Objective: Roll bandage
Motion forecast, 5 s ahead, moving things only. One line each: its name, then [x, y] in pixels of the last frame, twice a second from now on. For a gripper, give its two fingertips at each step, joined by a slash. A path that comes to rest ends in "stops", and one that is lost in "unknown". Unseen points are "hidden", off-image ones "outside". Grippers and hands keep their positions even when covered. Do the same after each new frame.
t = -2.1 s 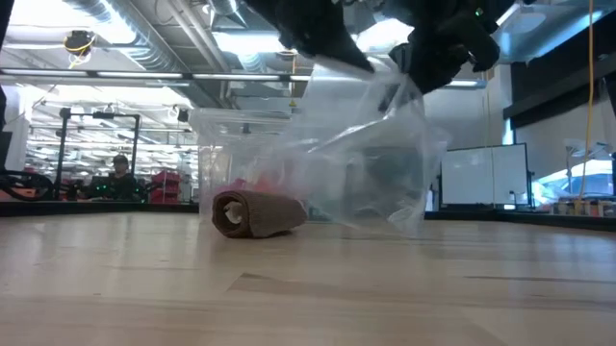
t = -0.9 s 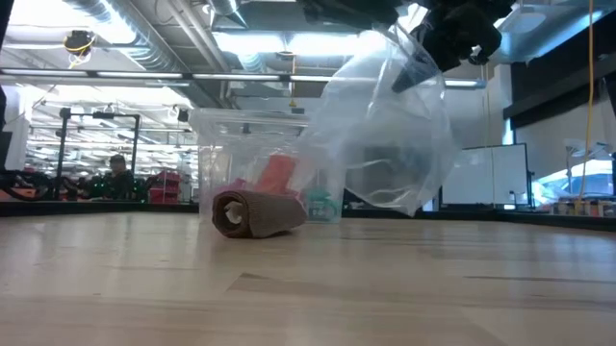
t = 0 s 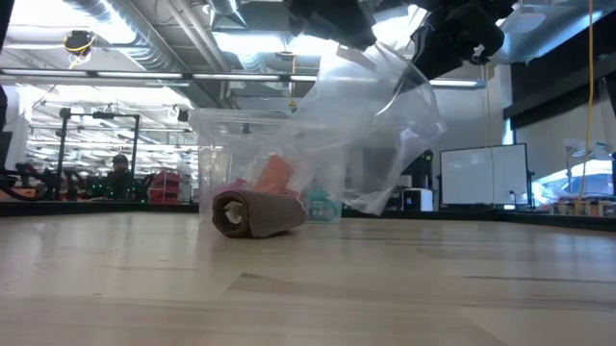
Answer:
clear plastic zipper bag: [358, 133] [358, 133] [365, 130] [368, 131] [370, 134] [371, 138] [373, 146] [373, 149] [369, 152] [366, 142] [366, 133]
robot's left gripper: [363, 57]/[369, 54] [361, 61]/[364, 60] [355, 45]/[357, 44] [347, 29]/[350, 26] [407, 44]/[418, 40] [385, 76]/[393, 79] [375, 88]/[382, 92] [388, 92]/[395, 95] [386, 112]/[387, 114] [397, 96]/[397, 96] [391, 58]/[393, 57]

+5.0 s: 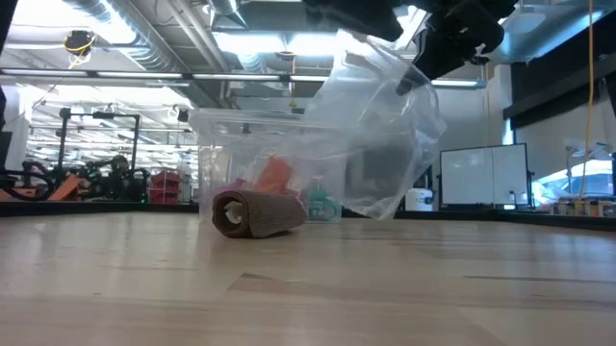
clear plastic zipper bag: [366, 133] [365, 131] [370, 135] [370, 145] [358, 151] [326, 148] [298, 143] [278, 126] [212, 98] [94, 91] [85, 101]
robot's left gripper: [391, 58]/[393, 57] [397, 51]/[407, 51] [391, 79]/[398, 83] [375, 109]/[380, 115] [378, 117]/[378, 117] [357, 63]/[357, 63] [301, 79]/[301, 78] [266, 55]/[266, 55] outside outside outside
robot's right gripper: [397, 94]/[397, 94] [397, 94]/[397, 94] [394, 92]/[394, 92] [390, 95]/[390, 95] [392, 95]/[392, 95] [384, 113]/[384, 113] [344, 105]/[344, 107] [346, 58]/[338, 72] [358, 66]/[338, 77] [286, 141]/[271, 138] [253, 218]/[233, 202]

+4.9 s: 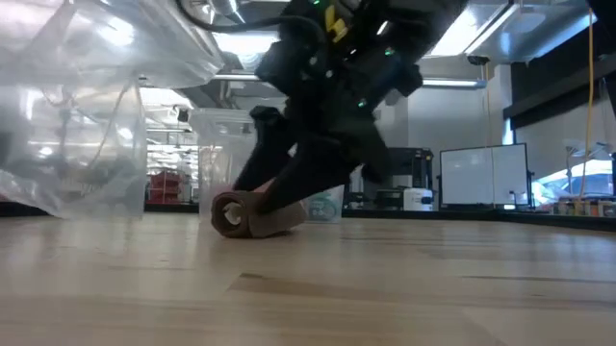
rolled brown bandage: [258, 213] [250, 214] [302, 163] hidden hidden hidden hidden hidden hidden [269, 91] [249, 102]
clear plastic zipper bag: [85, 101] [85, 101] [94, 104] [153, 109] [210, 101] [238, 100] [226, 88] [231, 99] [235, 109] [234, 119] [209, 130]
robot's left gripper: outside outside outside [139, 19]/[139, 19] [194, 17]/[194, 17] [214, 11]/[214, 11] outside outside outside [244, 13]/[244, 13] [224, 38]/[224, 38]
robot's right gripper: [262, 209]/[240, 193] [252, 236]/[237, 222] [290, 164]/[285, 163] outside outside outside outside [248, 14]/[246, 22] [260, 58]/[260, 64] [273, 28]/[270, 53] [377, 0]/[357, 29]

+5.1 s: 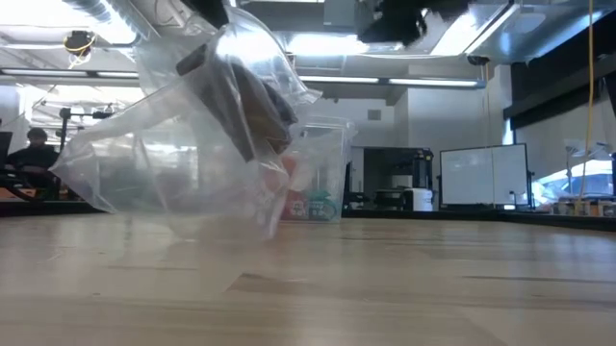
rolled brown bandage: [244, 104] [260, 85] [255, 82] [277, 78] [298, 78] [299, 82] [299, 87] [281, 97] [259, 109] [237, 121] [251, 193]
clear plastic zipper bag: [204, 133] [212, 125] [210, 123] [258, 115] [301, 111] [304, 113] [307, 115] [288, 117] [263, 118] [239, 120] [245, 124]
robot's left gripper: [226, 40]/[226, 40] [243, 28]/[243, 28] [246, 18]/[246, 18] [239, 24]/[238, 19] [201, 41]/[199, 29] [178, 104]/[175, 93] [227, 88]/[229, 66] [232, 65]/[233, 64] [209, 54]/[209, 54] stops
robot's right gripper: [382, 11]/[360, 39] [329, 77]/[320, 101] [322, 89]/[322, 91] [349, 52]/[349, 53] [360, 51]/[360, 51] [362, 57]/[362, 57] [361, 57]/[361, 57] [363, 55]/[363, 55] [363, 71]/[363, 71] outside/[338, 5] outside

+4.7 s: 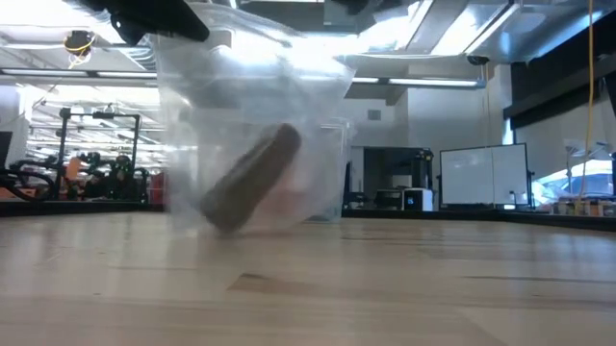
rolled brown bandage: [250, 180] [252, 201] [254, 211] [256, 212] [257, 212] [256, 212] [263, 210] [278, 205] [260, 209] [264, 212] [259, 212]
clear plastic zipper bag: [250, 120] [241, 127] [239, 129] [245, 126] [250, 123] [249, 125] [254, 124] [269, 121] [258, 128] stops
robot's left gripper: [207, 51]/[207, 51] [208, 51]/[208, 51] [203, 52]/[203, 51] [203, 53]/[203, 53] [203, 55]/[202, 54] [204, 53]/[203, 52] [204, 52]/[204, 51] [169, 30]/[167, 25] [179, 62]/[180, 50] [207, 65]/[207, 52] [211, 47]/[211, 46]
robot's right gripper: outside outside/[219, 2] [222, 22]/[222, 27] [229, 27]/[224, 39] [245, 1]/[238, 21] [237, 14]/[231, 41] [224, 38]/[224, 39] [252, 54]/[252, 55] [247, 52]/[247, 52] [245, 49]/[245, 49] [240, 36]/[240, 43]

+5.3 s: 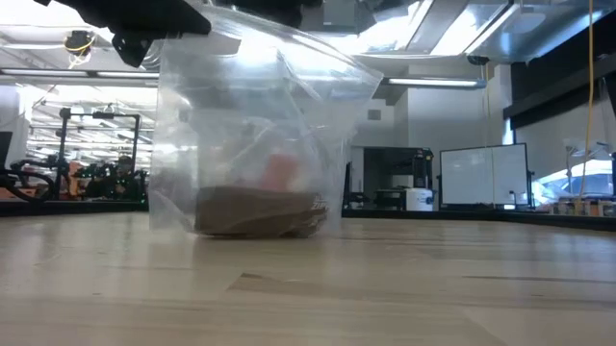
rolled brown bandage: [260, 211] [255, 210] [252, 210] [261, 211] [278, 213] [279, 213] [281, 213] [284, 213] [294, 213] [301, 212] [302, 212]
clear plastic zipper bag: [257, 127] [254, 125] [249, 131] [256, 143] [272, 157] [273, 158] [276, 159] [279, 160] [284, 158] [288, 155] [289, 152]
robot's left gripper: [210, 44]/[210, 44] [211, 41]/[211, 41] [212, 38]/[212, 38] [201, 32]/[201, 32] [205, 28]/[205, 27] [221, 75]/[223, 66] [220, 84]/[220, 84] [216, 83]/[216, 83] [211, 85]/[211, 85] [212, 88]/[213, 87] [204, 55]/[206, 45]
robot's right gripper: outside outside/[196, 2] [193, 4]/[193, 7] [210, 33]/[211, 36] [223, 64]/[224, 66] [223, 66]/[223, 68] [224, 69]/[224, 71] [255, 80]/[255, 81] [338, 96]/[336, 96] [346, 87]/[341, 86] [288, 67]/[288, 67]

